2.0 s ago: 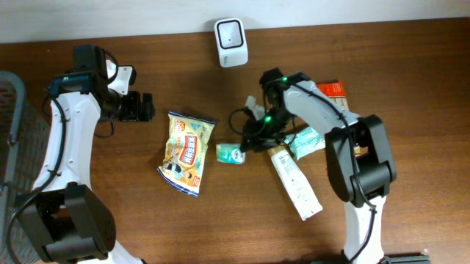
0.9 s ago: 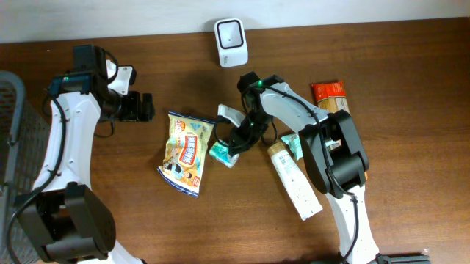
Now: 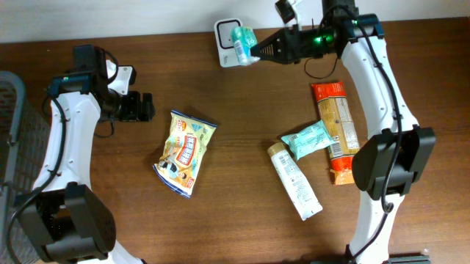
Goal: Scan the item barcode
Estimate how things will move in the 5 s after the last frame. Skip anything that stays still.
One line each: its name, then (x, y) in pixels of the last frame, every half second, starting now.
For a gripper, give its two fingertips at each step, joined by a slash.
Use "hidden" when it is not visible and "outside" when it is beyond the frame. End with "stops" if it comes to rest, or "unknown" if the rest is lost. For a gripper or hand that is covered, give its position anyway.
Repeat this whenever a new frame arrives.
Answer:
small teal tissue pack: (245, 45) hidden hidden (265, 132) stops
yellow snack bag: (184, 153) (184, 153) (184, 153) (184, 153) (184, 153) (224, 142) (236, 149) (235, 152) (222, 157) (215, 158) (214, 151)
right gripper: (250, 50)/(253, 54) (236, 40)/(241, 44) (226, 53)/(231, 57) (263, 129)/(272, 134) (187, 163)/(188, 169) (226, 144)/(233, 149) (213, 178)/(220, 176) (225, 178)/(232, 175) (228, 156)/(233, 158) (228, 135)/(233, 139) (231, 144)/(238, 147)

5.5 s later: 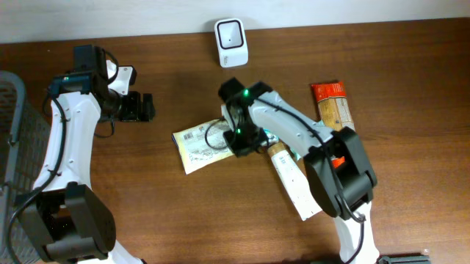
yellow snack bag: (214, 144) (213, 144) (222, 118) (245, 48) (254, 4) (265, 15) (327, 101) (318, 136) stops
left gripper: (151, 97)/(151, 118) (151, 97)/(151, 118) (151, 97)/(151, 118) (151, 97)/(151, 118) (151, 97)/(151, 118) (151, 97)/(151, 118) (151, 97)/(151, 118) (151, 97)/(151, 118) (151, 95)/(151, 117) (137, 112)/(151, 128) (108, 145)/(151, 148)
right gripper: (234, 153)/(242, 155) (226, 138)/(251, 142) (239, 114)/(246, 117) (259, 48)/(265, 53) (252, 6)/(260, 6) (265, 19)/(273, 19) (342, 105)/(348, 111) (335, 99)/(355, 106) (342, 125)/(392, 115) (319, 161)/(361, 151) (319, 161)/(361, 151)

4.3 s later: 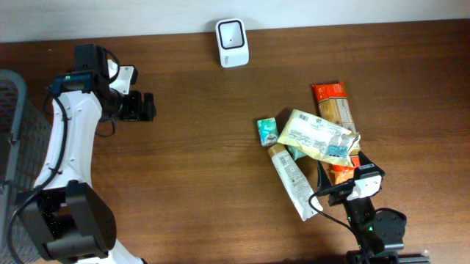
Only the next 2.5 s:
left gripper: (151, 96)/(151, 118) (122, 129)/(151, 138) (101, 155)/(151, 155) (106, 160)/(155, 160) (111, 165)/(158, 165) (114, 168)/(159, 168)

